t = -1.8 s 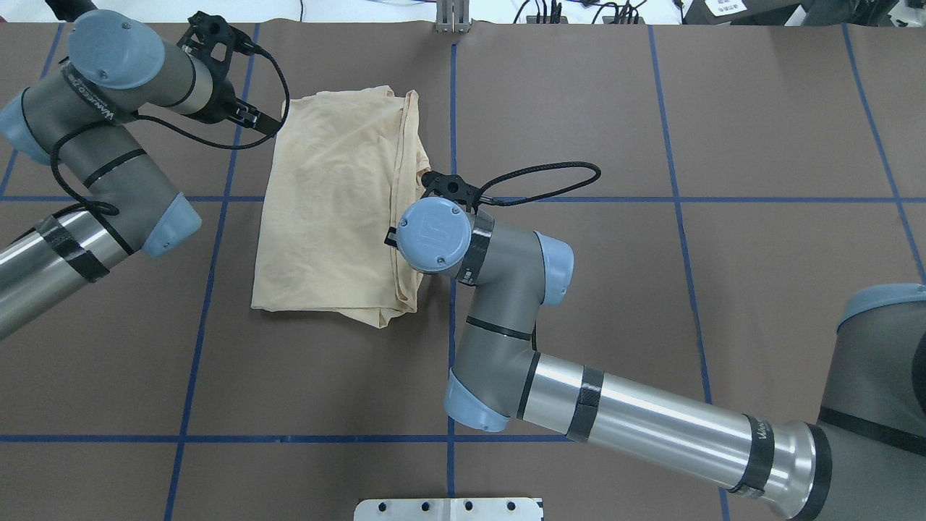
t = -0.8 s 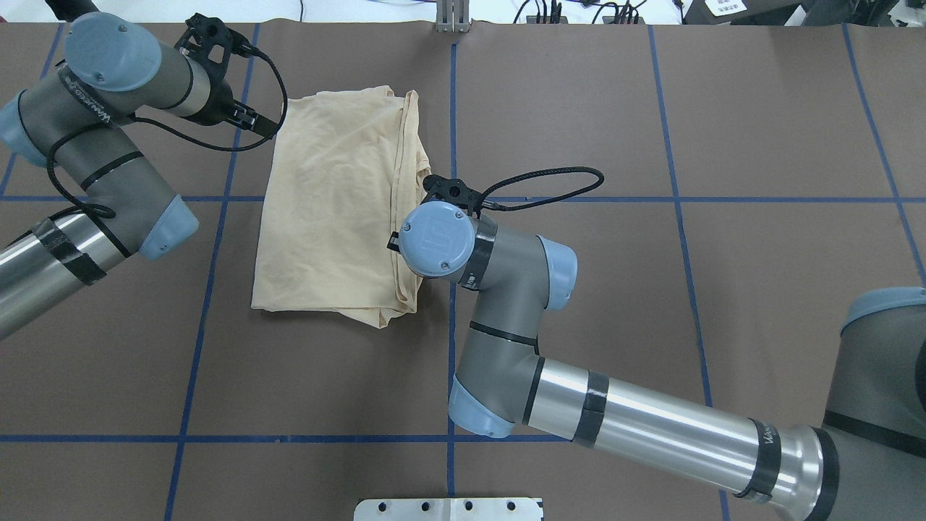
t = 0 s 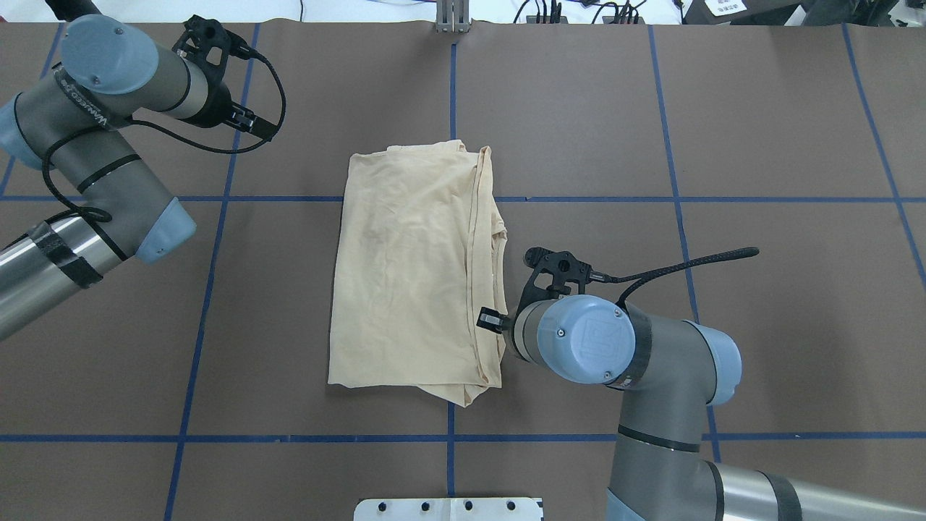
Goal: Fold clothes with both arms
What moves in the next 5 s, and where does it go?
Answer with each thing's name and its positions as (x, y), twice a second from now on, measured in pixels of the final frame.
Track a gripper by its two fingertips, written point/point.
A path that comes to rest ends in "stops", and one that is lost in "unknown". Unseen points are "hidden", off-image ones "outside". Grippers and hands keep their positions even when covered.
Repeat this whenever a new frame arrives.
robot's left gripper: (225, 110)/(270, 133) (222, 113)/(267, 136) (219, 115)/(264, 138) (220, 116)/(266, 139) (221, 116)/(266, 140) (222, 117)/(267, 141) (223, 117)/(268, 141) (223, 118)/(268, 142) (207, 137)/(255, 156) (227, 224)/(276, 230) (285, 311)/(333, 310)
robot's right gripper: (507, 327)/(508, 327) (500, 330)/(517, 335) (460, 287)/(511, 299) (462, 277)/(514, 283) (465, 277)/(516, 282) (474, 279)/(525, 282) (502, 276)/(553, 274) (559, 287)/(614, 282) (541, 282)/(598, 284) (575, 296)/(633, 303) (586, 303)/(642, 312)

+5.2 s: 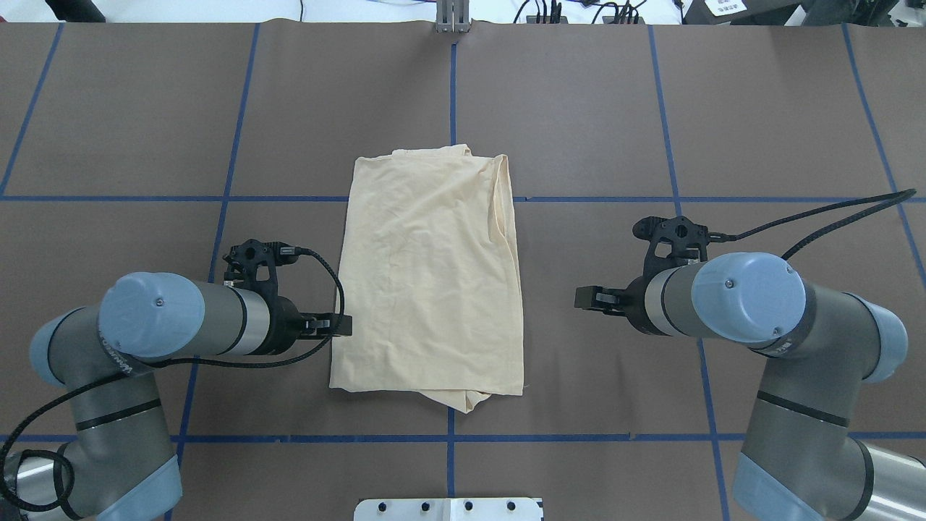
cream shirt: (428, 275) (428, 275) (428, 275) (428, 275) (428, 275) (428, 275) (428, 275) (428, 275) (430, 275) (431, 274) (434, 298)
robot's left gripper: (304, 331)/(351, 329) (324, 352)/(359, 351) (327, 363)/(360, 363) (337, 370)/(360, 368) (350, 369)/(350, 369) (349, 369)/(350, 369) (351, 369)/(352, 369) (352, 369)/(352, 369) (352, 369)/(353, 369) (353, 369)/(354, 369) (357, 382)/(358, 382)
robot's right gripper: (586, 303)/(642, 312) (585, 305)/(641, 314) (581, 307)/(636, 315) (578, 310)/(634, 318) (538, 320)/(592, 334) (478, 335)/(525, 368) (461, 352)/(498, 389) (460, 368)/(493, 404) (463, 374)/(484, 401) (474, 380)/(476, 382) (479, 381)/(481, 384)

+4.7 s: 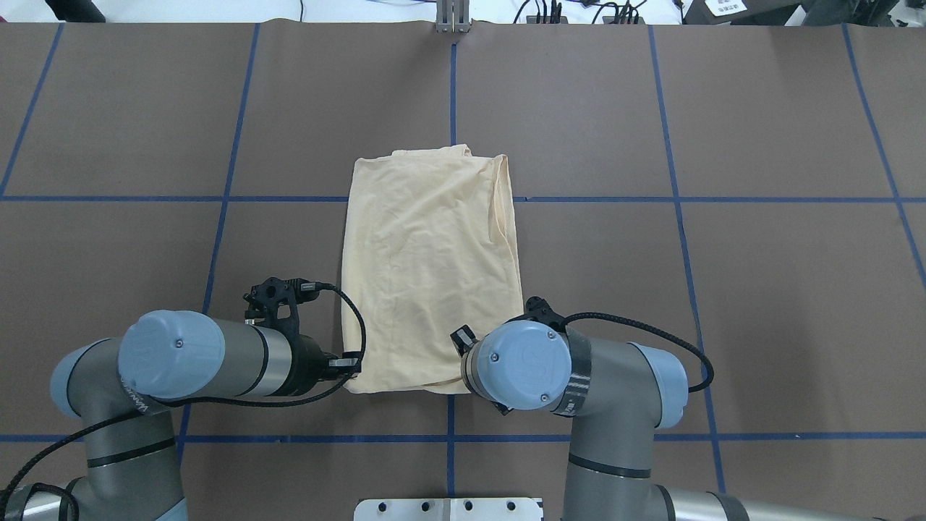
cream shirt: (431, 274) (435, 314) (437, 348) (436, 335) (433, 315) (430, 294) (428, 282) stops
robot's left gripper: (354, 371)/(355, 370) (360, 396)/(360, 396) (358, 422)/(359, 422) (367, 339)/(368, 339) (354, 256)/(355, 256) (349, 231)/(349, 231) (310, 189)/(343, 194) (257, 163)/(304, 180) stops
robot's right gripper: (475, 371)/(476, 373) (481, 406)/(483, 408) (495, 422)/(497, 425) (488, 332)/(490, 335) (481, 262)/(482, 264) (472, 232)/(474, 234) (470, 195)/(494, 217) (425, 227)/(469, 262) (385, 260)/(432, 285) (404, 241)/(453, 253) (421, 200)/(471, 208)

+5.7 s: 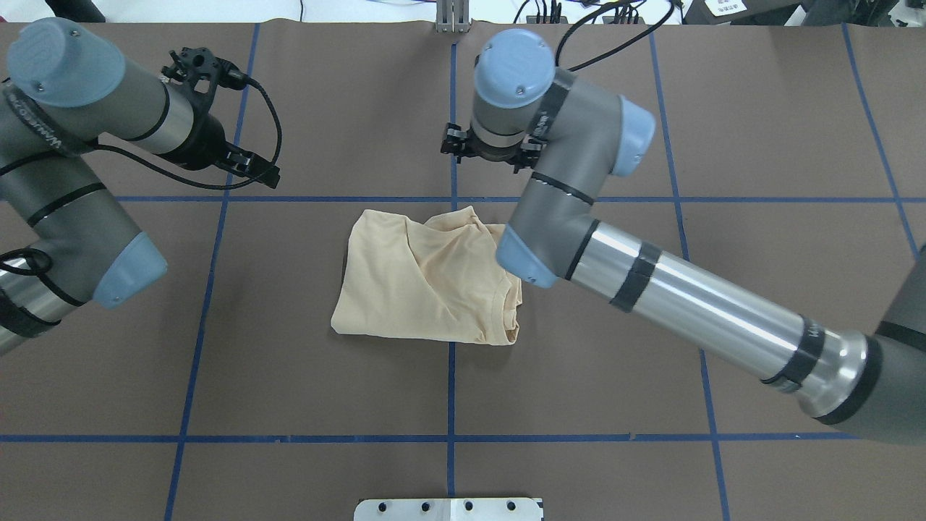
robot's left gripper: (213, 162)/(261, 182) (85, 127)/(132, 158) outside outside outside outside outside stops
robot's right gripper: (482, 157)/(534, 165) (641, 150)/(699, 147) (843, 171)/(901, 159) outside outside outside outside outside outside stops

